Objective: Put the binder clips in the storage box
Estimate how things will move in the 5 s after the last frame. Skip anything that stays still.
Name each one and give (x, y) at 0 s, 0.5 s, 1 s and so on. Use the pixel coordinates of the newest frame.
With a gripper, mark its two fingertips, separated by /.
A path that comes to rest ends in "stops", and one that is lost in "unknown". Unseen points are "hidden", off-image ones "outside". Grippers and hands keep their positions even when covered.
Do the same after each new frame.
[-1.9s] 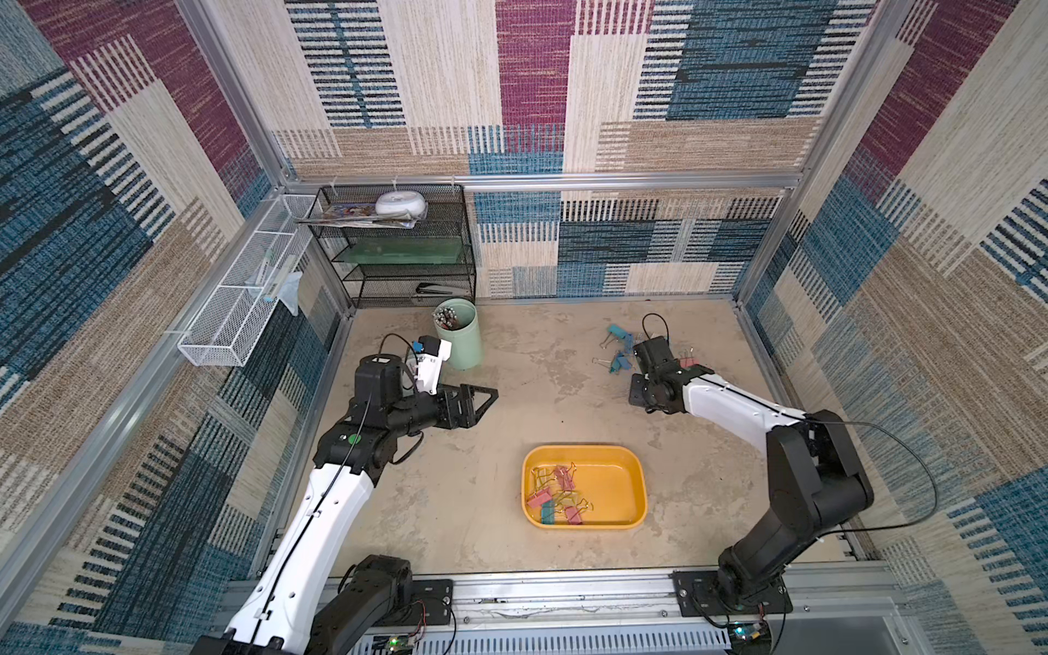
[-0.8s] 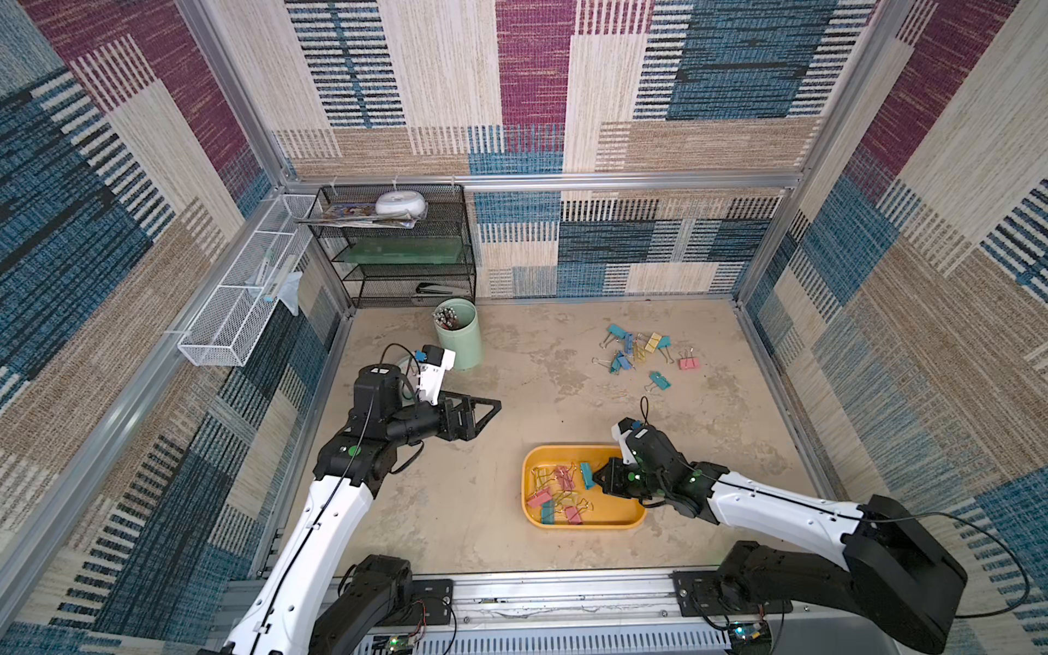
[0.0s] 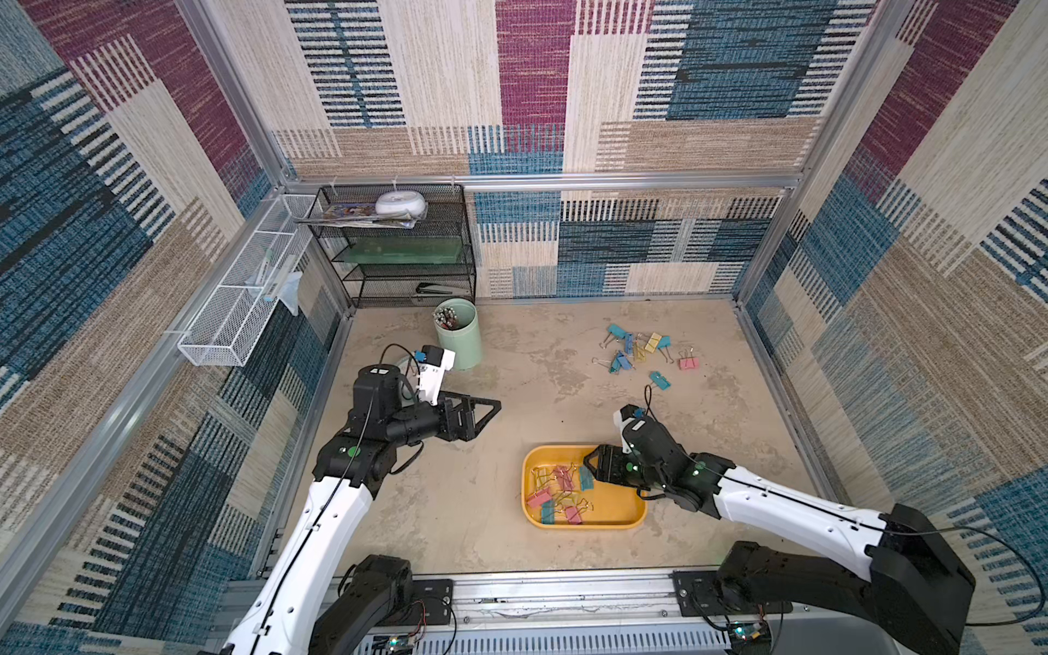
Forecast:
teal binder clip: (658, 380) (658, 380) (658, 380) (658, 380) (658, 380) hidden (598, 431) (587, 462) (582, 476) stops
robot's right gripper: (585, 460)/(607, 464) (621, 364)/(651, 369) (613, 345)/(633, 347) (646, 372)/(670, 373) (657, 375)/(662, 375) (670, 368)/(671, 368) (612, 423)/(613, 423) (595, 464)/(596, 464) (587, 461)/(598, 463) (629, 352)/(650, 356) (609, 334)/(623, 336)

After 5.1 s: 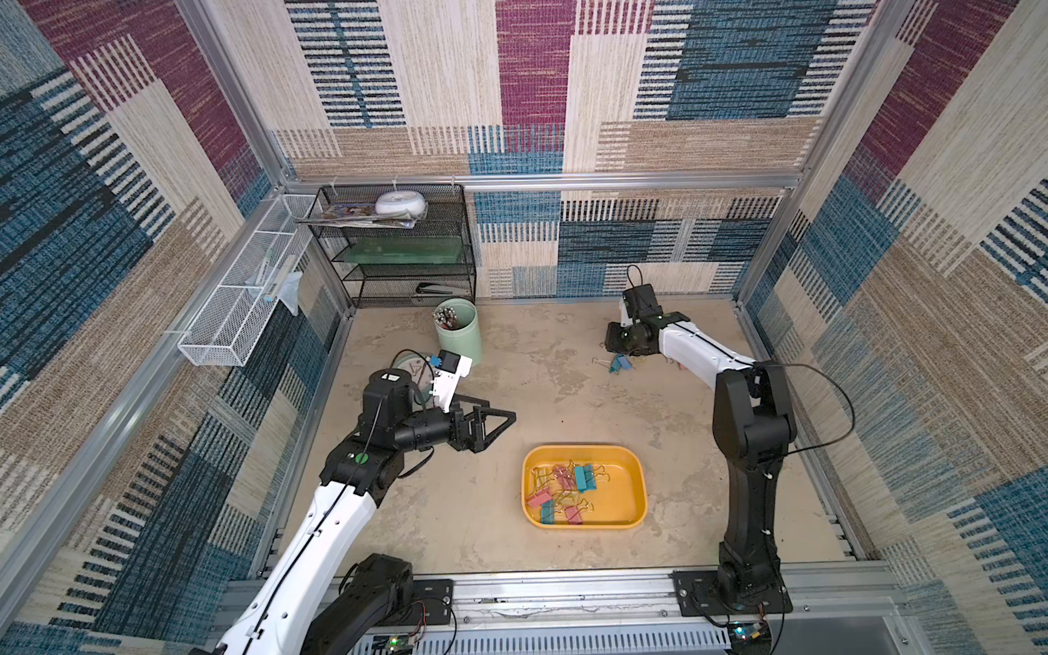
teal binder clip: (616, 364) (616, 364) (614, 352) (612, 416) (605, 478) (599, 496) stops
robot's left gripper: (489, 405)/(514, 417) (489, 404)/(514, 416) (493, 406)/(517, 419) (517, 423)/(535, 452) stops
robot's right gripper: (606, 342)/(619, 344) (612, 361)/(614, 361) (617, 352)/(618, 352) (626, 409)/(627, 409) (610, 480)/(611, 481) (603, 496)/(607, 496) (599, 467)/(618, 468) (616, 361)/(654, 362) (622, 369)/(644, 364) (630, 367)/(632, 366) (636, 366)/(638, 366)

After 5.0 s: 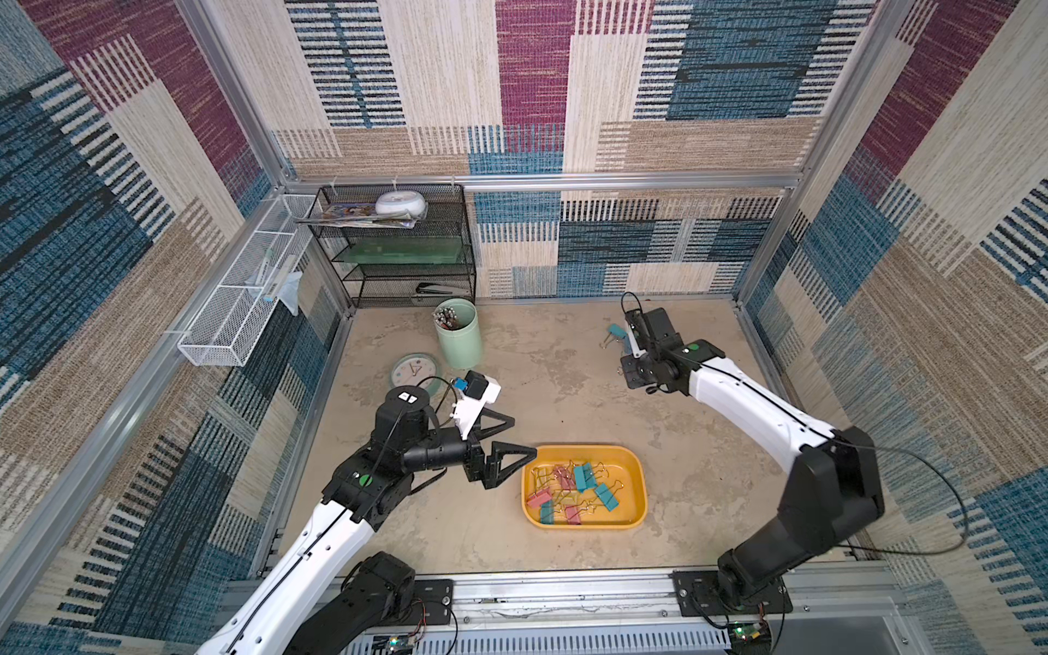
blue binder clip: hidden (621, 425) (603, 493) stops
blue binder clip: (627, 342) (627, 342) (627, 342) (627, 342) (627, 342) (627, 342) (626, 341) (624, 338) hidden hidden (616, 464)
robot's right gripper: (637, 367)/(638, 367) (626, 436)/(627, 436) (607, 492)/(608, 492) (601, 470)/(611, 469) (615, 357)/(635, 356) (627, 331)/(646, 332) (622, 333)/(633, 334) (626, 336)/(628, 336) (630, 325)/(633, 325) (626, 412)/(629, 412) (622, 461)/(625, 461)

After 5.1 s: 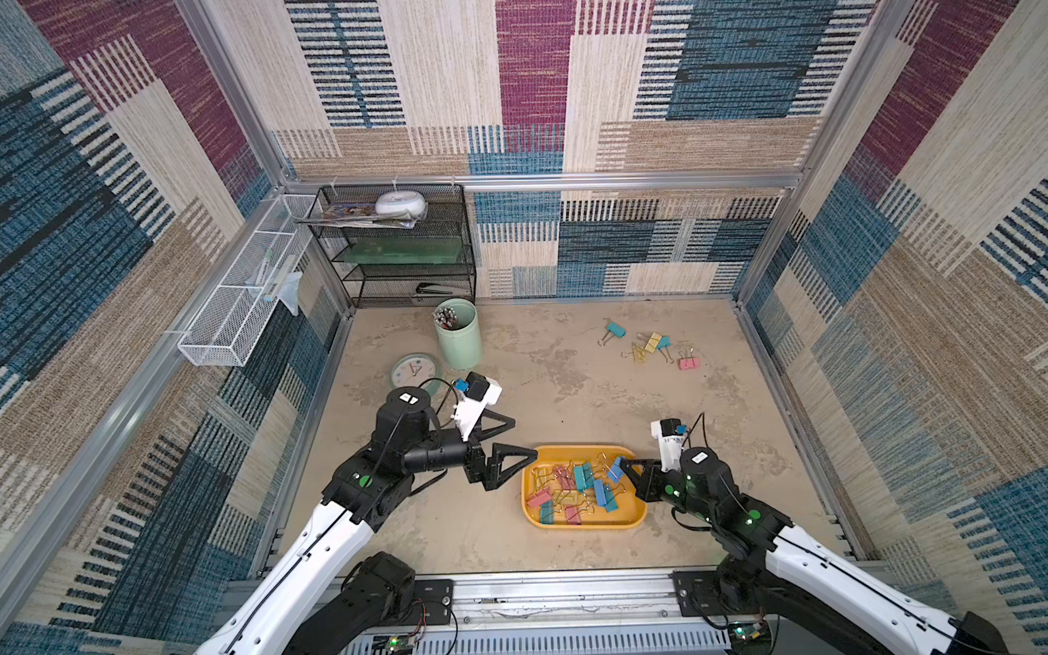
teal binder clip: (616, 331) (616, 331) (616, 331) (616, 331) (616, 331) hidden hidden hidden (611, 390) hidden hidden
robot's right gripper: (622, 464)/(624, 464) (617, 460)/(626, 460) (633, 394)/(655, 397) (614, 314)/(636, 319) (607, 312)/(637, 324) (606, 323)/(627, 331) (597, 324)/(613, 330) (597, 309)/(615, 314) (599, 383)/(617, 379) (539, 447)/(553, 433) (530, 473)/(543, 457)

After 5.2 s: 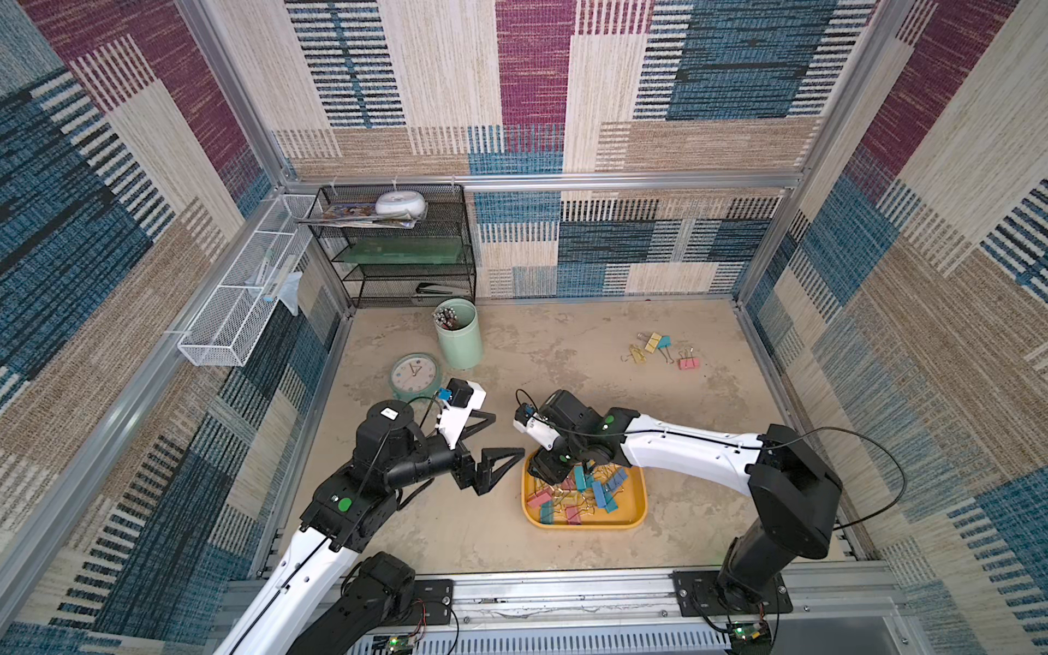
yellow binder clip: (639, 350) (639, 350) hidden (639, 350) hidden (601, 375) hidden (583, 395) (611, 444) (627, 497) (620, 512)
robot's left gripper: (495, 418)/(522, 451) (496, 419)/(523, 453) (499, 420)/(525, 454) (504, 420)/(527, 456) (505, 419)/(529, 453) (524, 392)/(542, 391) (574, 394)/(592, 394) (577, 389)/(579, 389) (601, 447)/(603, 447) (623, 497)/(625, 498) (617, 452)/(638, 464)
robot's right gripper: (529, 473)/(544, 454) (545, 425)/(569, 406) (619, 334)/(646, 334) (615, 337)/(635, 333) (632, 342)/(634, 341) (616, 353)/(618, 353) (598, 376)/(600, 375) (591, 377)/(596, 376) (654, 357)/(685, 369) (661, 364)/(688, 378) (660, 343)/(690, 359)

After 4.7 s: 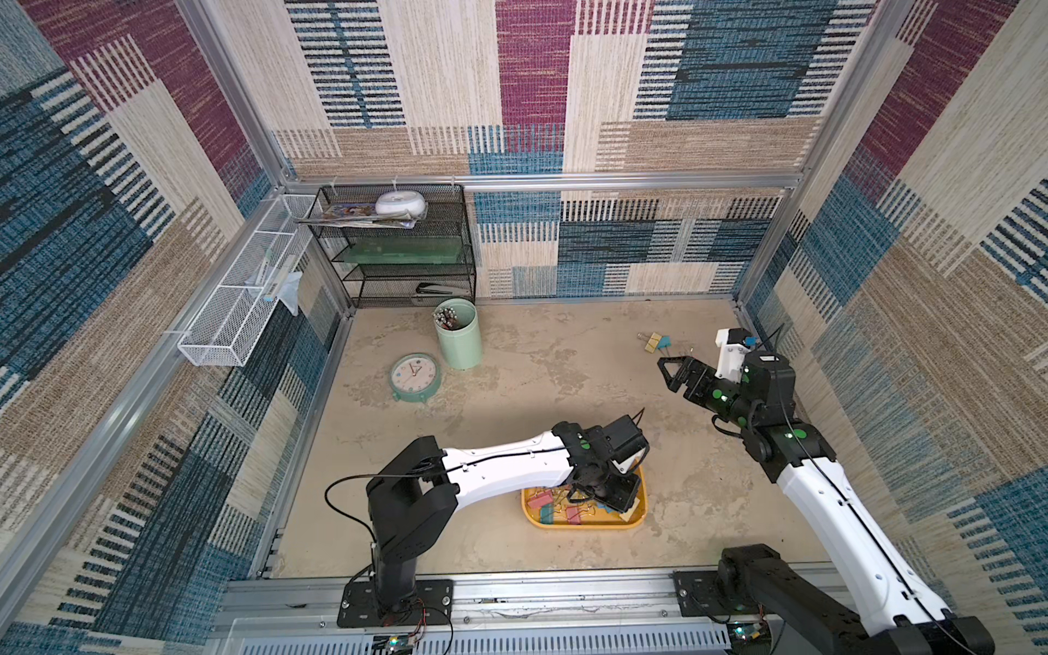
yellow binder clip: (652, 342) (652, 342) (652, 342) hidden hidden (586, 382) (572, 394) (585, 436) (623, 485) (629, 499) (624, 497)
robot's left gripper: (619, 498)/(632, 504) (544, 381)/(568, 388) (502, 371)/(533, 374) (496, 365)/(523, 366) (504, 367)/(528, 368) (543, 393)/(576, 413) (557, 397)/(559, 398) (562, 424)/(564, 425) (617, 482)/(619, 483) (624, 488)/(634, 493) (533, 358)/(569, 374)
robot's right gripper: (660, 361)/(688, 375) (652, 332)/(681, 347) (635, 328)/(657, 335) (643, 344)/(650, 345) (649, 343)/(650, 343) (597, 390)/(598, 390) (579, 411)/(580, 411) (610, 368)/(642, 379) (647, 370)/(675, 386) (647, 372)/(675, 389) (650, 339)/(682, 356)

